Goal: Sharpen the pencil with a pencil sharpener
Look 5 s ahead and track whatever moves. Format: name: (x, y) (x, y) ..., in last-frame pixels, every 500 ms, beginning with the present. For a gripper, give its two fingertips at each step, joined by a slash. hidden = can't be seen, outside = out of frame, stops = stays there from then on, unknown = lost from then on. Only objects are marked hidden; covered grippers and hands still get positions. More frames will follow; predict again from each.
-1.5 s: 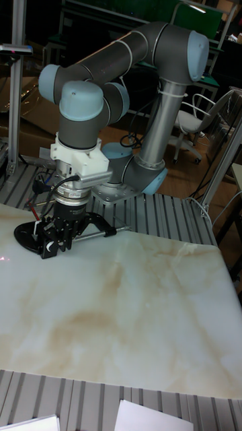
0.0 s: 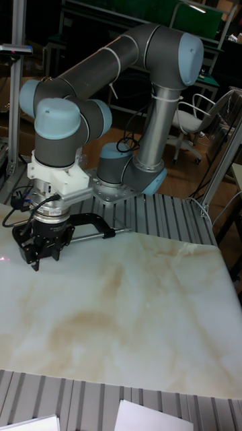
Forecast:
black two-finger gripper: (36, 270)/(57, 260) (36, 267)/(51, 260) (36, 264)/(44, 260) (37, 262)/(41, 261) (45, 266)/(49, 265) (51, 268)/(54, 267) (46, 264)/(50, 263) (42, 260)/(47, 259) (42, 261)/(47, 260) (46, 267)/(50, 266) (39, 266)/(43, 265)

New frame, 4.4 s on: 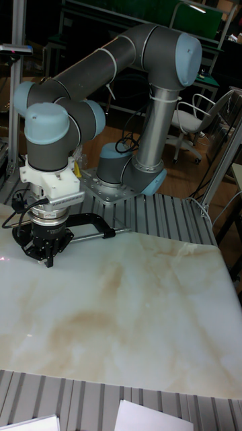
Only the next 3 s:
black two-finger gripper: (48, 267)/(51, 266) (41, 266)/(44, 265) (40, 266)/(44, 265) (44, 267)/(48, 266) (51, 266)/(55, 264) (58, 263)/(62, 262) (66, 260)/(70, 259)

